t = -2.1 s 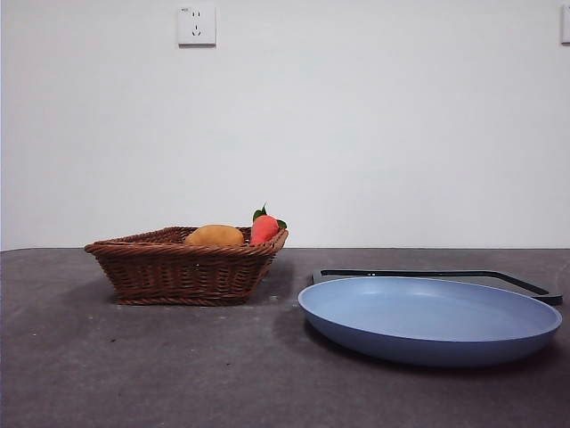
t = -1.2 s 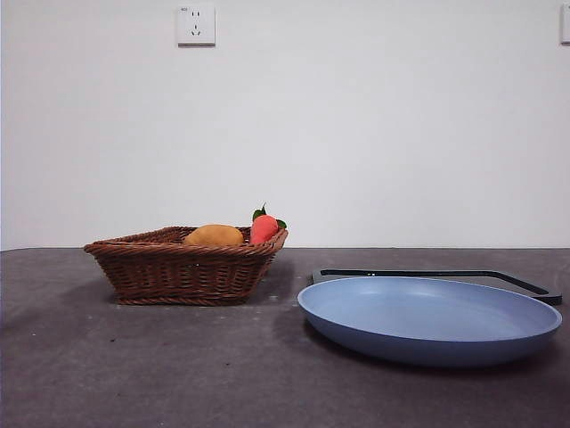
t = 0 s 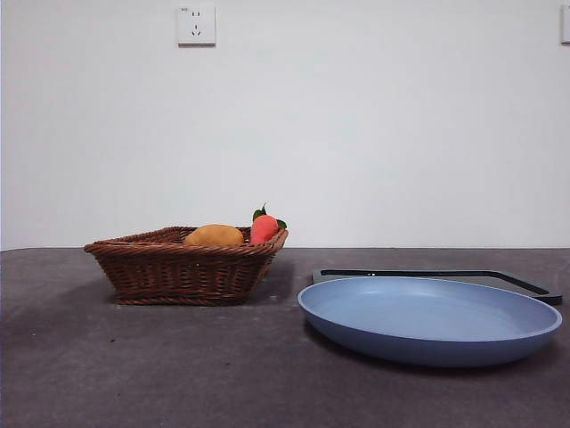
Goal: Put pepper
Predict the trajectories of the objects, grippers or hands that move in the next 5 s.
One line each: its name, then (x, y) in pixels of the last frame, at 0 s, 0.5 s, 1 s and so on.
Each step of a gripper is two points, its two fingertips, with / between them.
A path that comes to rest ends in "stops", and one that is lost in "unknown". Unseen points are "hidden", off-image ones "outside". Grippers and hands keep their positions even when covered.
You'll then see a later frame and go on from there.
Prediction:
blue plate: (430, 320) (430, 320) (430, 320) (430, 320) (429, 322) (435, 240) (472, 150) (491, 116) (493, 112) (493, 112) (474, 180)
green pepper: hidden hidden hidden hidden hidden hidden hidden hidden hidden (189, 239) (241, 126)
left gripper: outside outside outside outside outside (20, 78)/(73, 38) (123, 146)/(173, 130) (179, 236)/(221, 232) (173, 275)/(210, 273) (178, 255)/(203, 256) (229, 135)/(260, 139)
right gripper: outside outside (517, 220)/(568, 241) (503, 300)/(548, 318) (517, 312)/(533, 321) (527, 227)/(535, 234) outside outside outside outside (566, 188)/(568, 195)

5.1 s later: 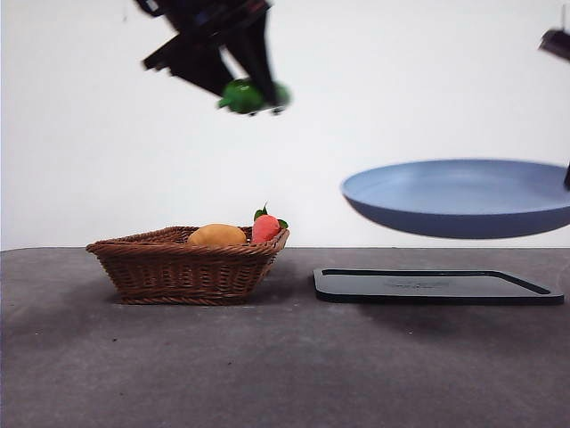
blue plate: (468, 198) (448, 222) (449, 227) (449, 224) (441, 226) (427, 247) (422, 269) stops
green pepper: (255, 96) (393, 148) (405, 210) (407, 211) (404, 217) (398, 243) (396, 264) stops
left gripper: (241, 105)/(275, 110) (382, 159)/(418, 159) (392, 217)/(434, 224) (388, 167)/(437, 164) (386, 89)/(430, 69) outside outside outside outside outside outside
right gripper: (566, 188)/(568, 195) (546, 218)/(553, 225) (547, 220)/(554, 227) (547, 219)/(554, 226) (531, 221)/(538, 228) (504, 243)/(510, 247) (492, 266)/(506, 272) (497, 178)/(524, 190) outside outside outside

